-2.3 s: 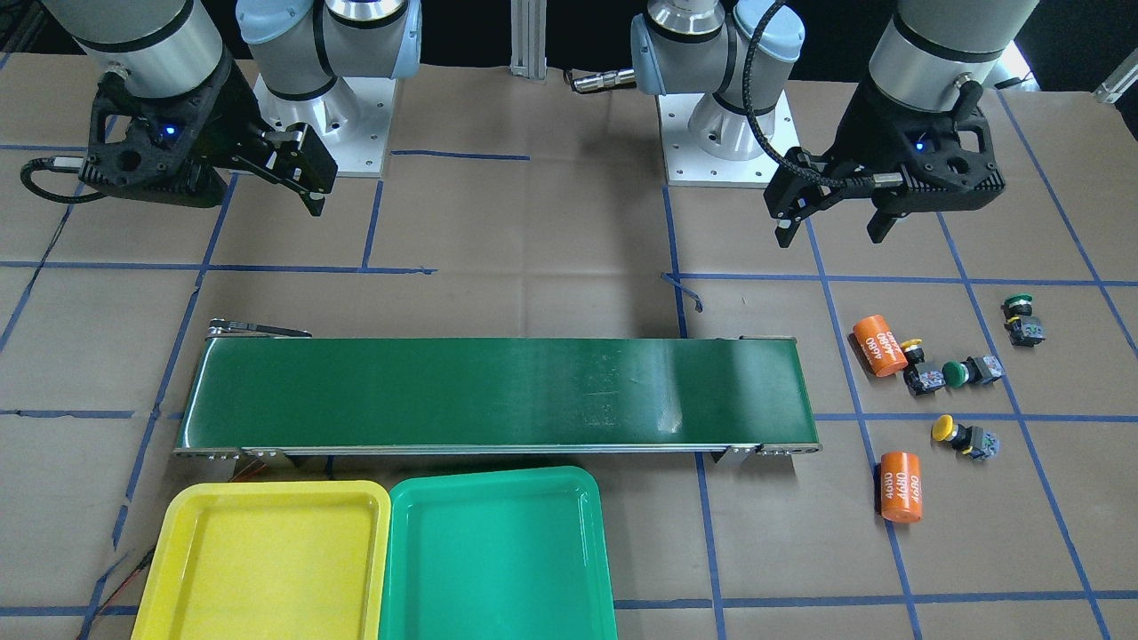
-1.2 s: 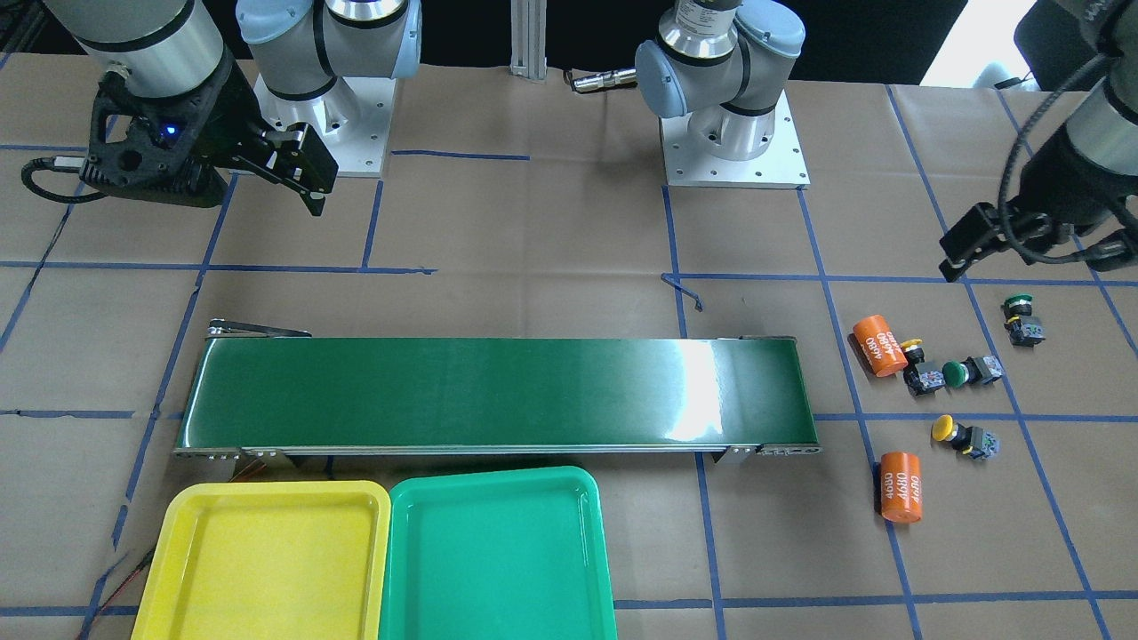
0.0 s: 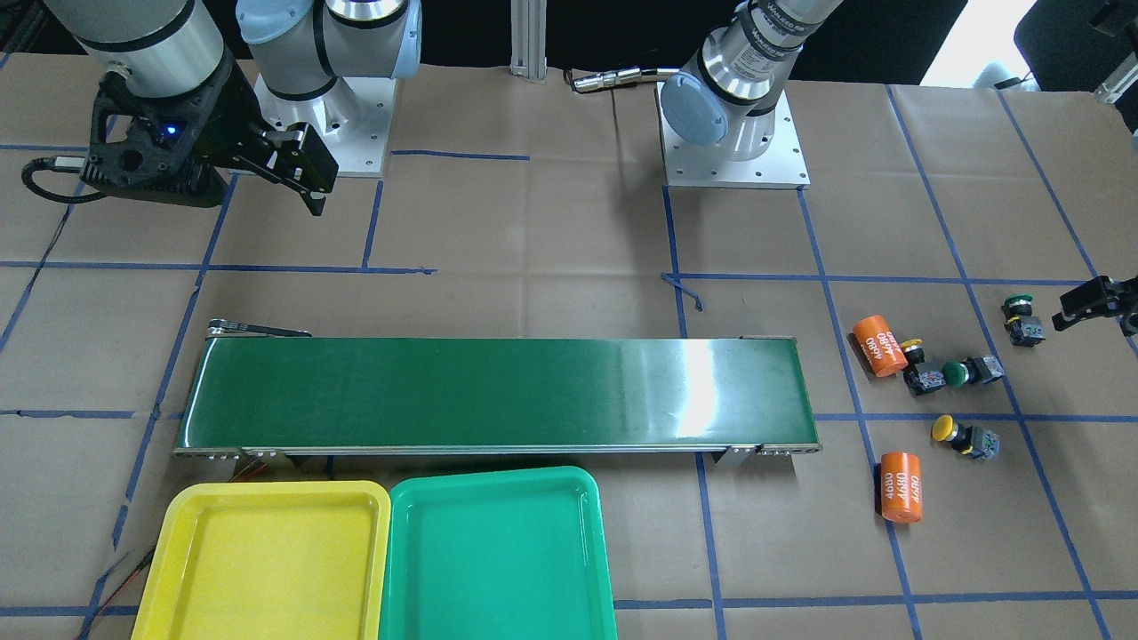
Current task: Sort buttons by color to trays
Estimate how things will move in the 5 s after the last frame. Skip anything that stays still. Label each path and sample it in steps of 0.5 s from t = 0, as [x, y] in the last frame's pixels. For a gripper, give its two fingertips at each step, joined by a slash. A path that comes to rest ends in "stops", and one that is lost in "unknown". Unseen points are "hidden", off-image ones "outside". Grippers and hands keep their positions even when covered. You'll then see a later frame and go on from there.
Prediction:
green push button: [1022, 320] [1021, 321] [1020, 321] [1019, 322] [1004, 322] [989, 323] [956, 329] [887, 344] [817, 360] [771, 368] [738, 372]
robot's left gripper: [1117, 329]/[1055, 325] [1073, 331]/[1016, 324] [1036, 319]/[985, 313] [1020, 317]/[996, 315] [1033, 312]/[1013, 310] [1025, 307]/[1002, 305] [961, 310]/[938, 314] [879, 324]/[861, 337] [788, 347]/[774, 363] [721, 363]/[709, 382] [714, 366]/[709, 389]
robot's right gripper: [316, 208]/[227, 197] [317, 208]/[227, 197] [318, 208]/[229, 197] [320, 208]/[230, 197] [320, 208]/[230, 197] [320, 208]/[230, 197] [320, 208]/[230, 197] [319, 208]/[230, 198] [320, 208]/[230, 197] [324, 183]/[233, 188] [318, 155]/[249, 210]

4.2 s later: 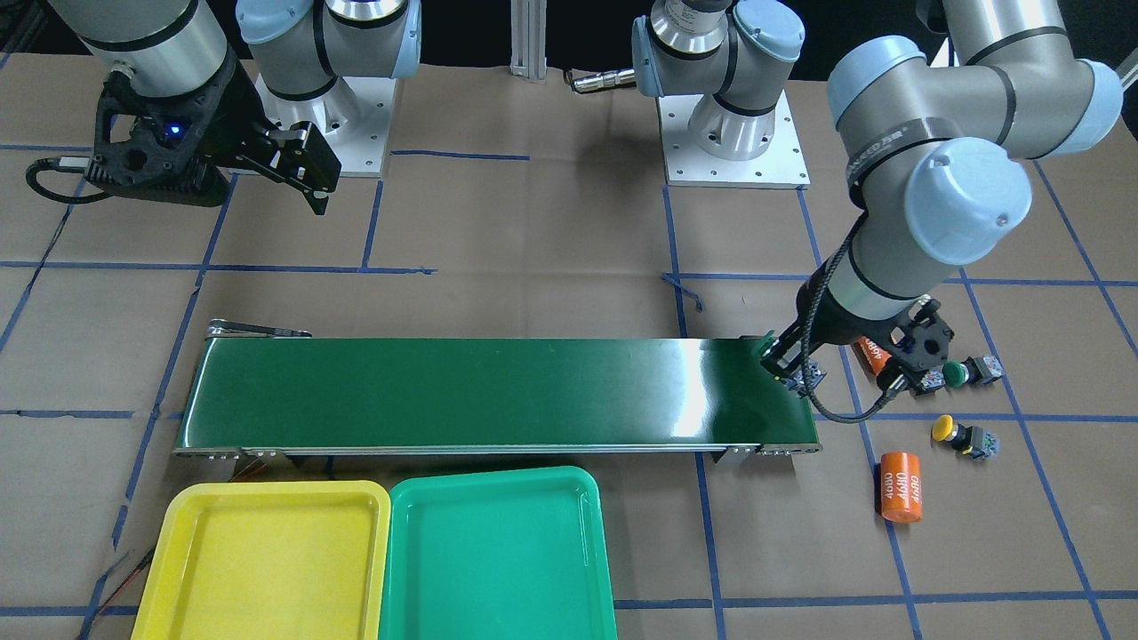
green push button: [791, 366] [758, 370] [726, 373] [690, 372] [655, 372] [621, 371] [587, 370] [550, 370] [512, 370] [478, 370] [442, 371]
robot's left gripper: [758, 359]/[744, 376] [714, 362]/[705, 383] [710, 359]/[706, 381] [689, 347]/[688, 369] [689, 332]/[684, 383] [755, 328]/[735, 387] [858, 317]/[819, 361] [950, 311]/[896, 335] [995, 321]/[936, 322] [1019, 357]/[962, 329] [1003, 372]/[961, 326]
robot's right gripper: [320, 204]/[230, 195] [327, 169]/[239, 192] [298, 155]/[242, 218] [291, 188]/[265, 260] [315, 220]/[296, 289] [320, 219]/[303, 287] [339, 220]/[325, 288] [397, 273]/[386, 337] [458, 309]/[450, 371] [468, 319]/[461, 379] [450, 328]/[443, 384]

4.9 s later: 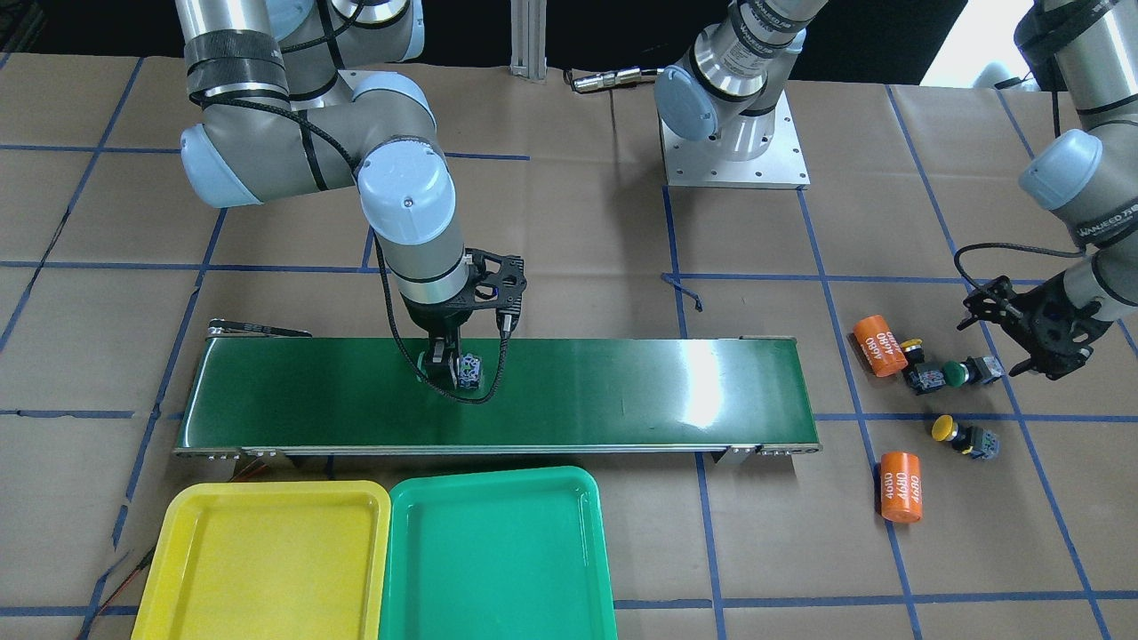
green push button: [453, 370] [415, 374] [377, 378] [338, 382] [298, 394] [371, 457] [447, 520] [500, 564] stops
green push button: [973, 372] [975, 373] [977, 374] [980, 375] [955, 370] [883, 370] [810, 371] [750, 372] [720, 375] [689, 377] [654, 376]
robot's left gripper: [1007, 370]/[959, 327] [1009, 383]/[976, 332] [998, 400]/[975, 352] [993, 391]/[982, 367] [976, 390]/[967, 365] [877, 390]/[872, 362] [796, 393]/[793, 365] [778, 393]/[775, 365] [828, 408]/[812, 345] [919, 411]/[892, 350] [972, 452]/[959, 390]
robot's right gripper: [459, 323]/[451, 381] [417, 344]/[410, 391] [374, 361]/[369, 395] [338, 370]/[334, 396] [301, 380]/[293, 408] [369, 480]/[362, 513] [483, 534]/[483, 567] [475, 476]/[473, 545] [397, 349]/[387, 428] [387, 276]/[375, 346] [395, 279]/[384, 347]

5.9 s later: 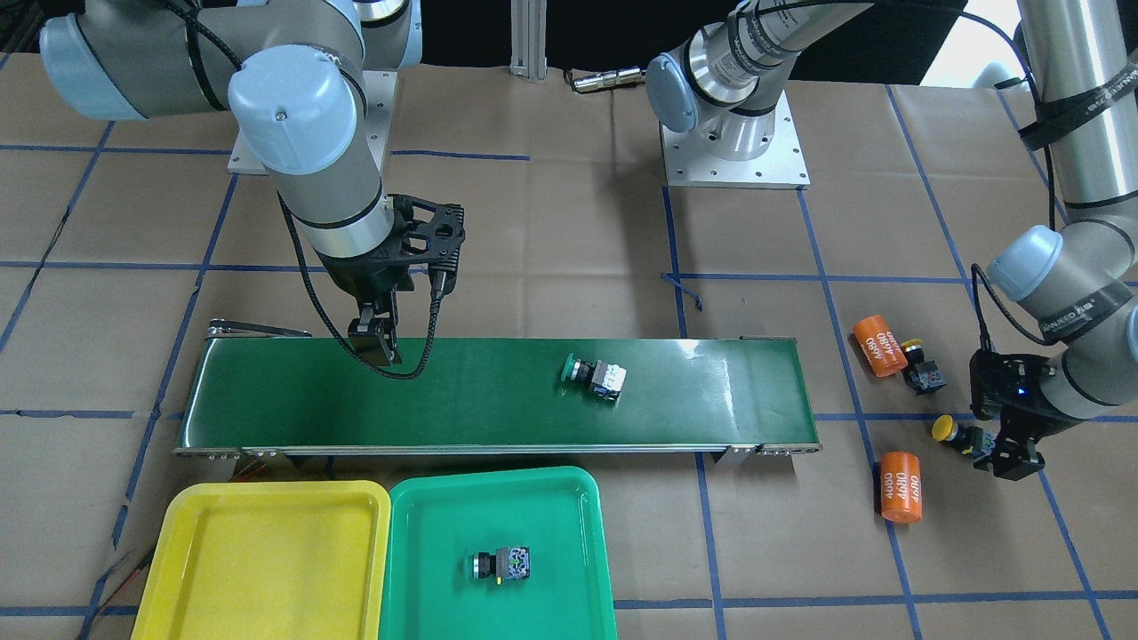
green push button: [594, 375] [554, 377] [514, 379] [473, 380] [433, 384] [392, 388] [392, 451] [393, 515] [416, 559] [453, 590] [478, 612]
yellow push button: [965, 436] [911, 417] [857, 399] [803, 381] [760, 379] [717, 377] [682, 377] [647, 377] [611, 377] [573, 378] [534, 379]
orange cylinder: [902, 487] [902, 487] [902, 487] [902, 487] [902, 487] [902, 487] [902, 487] [902, 487] [902, 482] [904, 473] [890, 458]
robot's left gripper: [975, 465]/[971, 411] [975, 457]/[972, 427] [948, 424]/[942, 397] [823, 397]/[815, 368] [775, 393]/[765, 359] [834, 410]/[807, 348] [939, 422]/[884, 372] [973, 486]/[908, 448] [942, 507]/[882, 474] [918, 494]/[885, 475] [901, 450]/[870, 424]
robot's right gripper: [408, 294]/[396, 360] [461, 319]/[449, 383] [503, 331]/[493, 392] [488, 345]/[476, 405] [438, 359]/[422, 413] [389, 381]/[383, 402] [337, 389]/[330, 412] [349, 487]/[343, 514] [436, 573]/[433, 607] [437, 512]/[428, 593] [404, 347]/[392, 426]

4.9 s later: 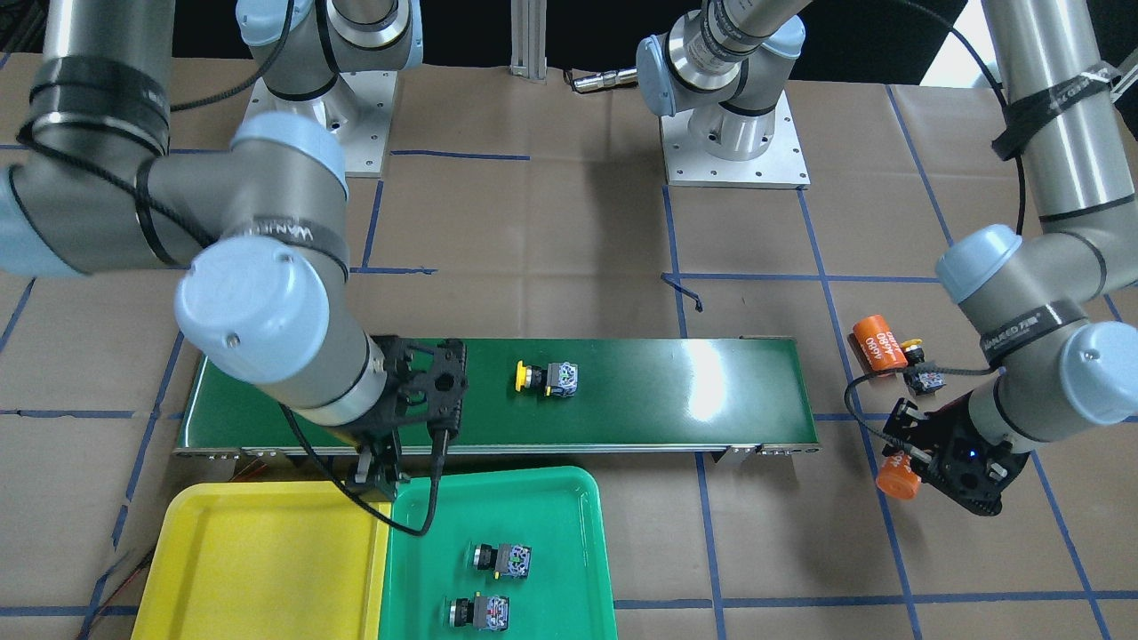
yellow push button: [546, 379] [506, 378] [467, 377] [427, 377] [391, 378] [355, 379] [318, 376] [282, 373] [276, 417] [289, 488] [301, 560]
orange cylinder: [905, 468] [854, 434] [803, 400] [753, 367] [722, 371] [692, 375] [660, 377] [627, 378] [591, 378] [552, 378] [514, 377]
robot's left gripper: [914, 467]/[882, 444] [836, 415]/[812, 383] [774, 378]/[762, 345] [759, 381]/[749, 349] [770, 395]/[749, 344] [865, 395]/[818, 344] [916, 362]/[859, 336] [903, 337]/[853, 327] [887, 341]/[849, 336] [875, 343]/[849, 339] [880, 350]/[850, 343]
robot's right gripper: [411, 393]/[401, 474] [406, 293]/[390, 368] [470, 311]/[456, 379] [451, 336]/[439, 398] [414, 346]/[401, 405] [379, 354]/[369, 404] [315, 357]/[308, 391] [267, 356]/[261, 383] [222, 391]/[212, 420] [233, 540]/[225, 575] [293, 557]/[288, 604]

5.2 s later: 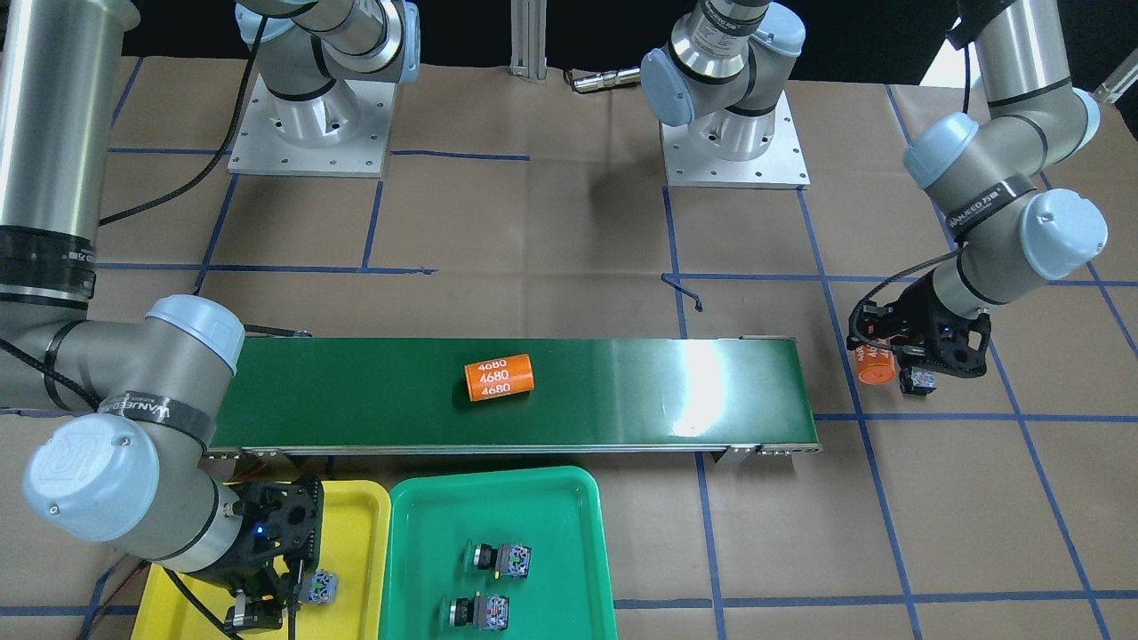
orange cylinder: [500, 377] [452, 377] [404, 377] [368, 377] [329, 377] [285, 377] [245, 375] [205, 375] [173, 386] [147, 403] [120, 420]
orange cylinder: [873, 354] [822, 349] [770, 345] [752, 363] [727, 376] [687, 379] [652, 382] [614, 382] [576, 382] [537, 382] [498, 382]
yellow push button: [916, 368] [916, 368] [916, 368] [916, 368] [916, 368] [916, 368] [916, 368] [916, 368] [876, 369] [814, 371] [752, 373]
robot's left gripper: [872, 358]/[840, 348] [833, 367]/[805, 343] [785, 364]/[771, 332] [766, 384]/[756, 352] [786, 401]/[764, 343] [906, 392]/[856, 343] [958, 386]/[898, 360] [929, 377]/[891, 364] [924, 378]/[899, 369] [852, 389]/[828, 371] [760, 392]/[747, 368]
robot's right gripper: [294, 527]/[286, 597] [264, 380]/[254, 462] [263, 245]/[247, 320] [326, 226]/[312, 297] [356, 235]/[345, 303] stops

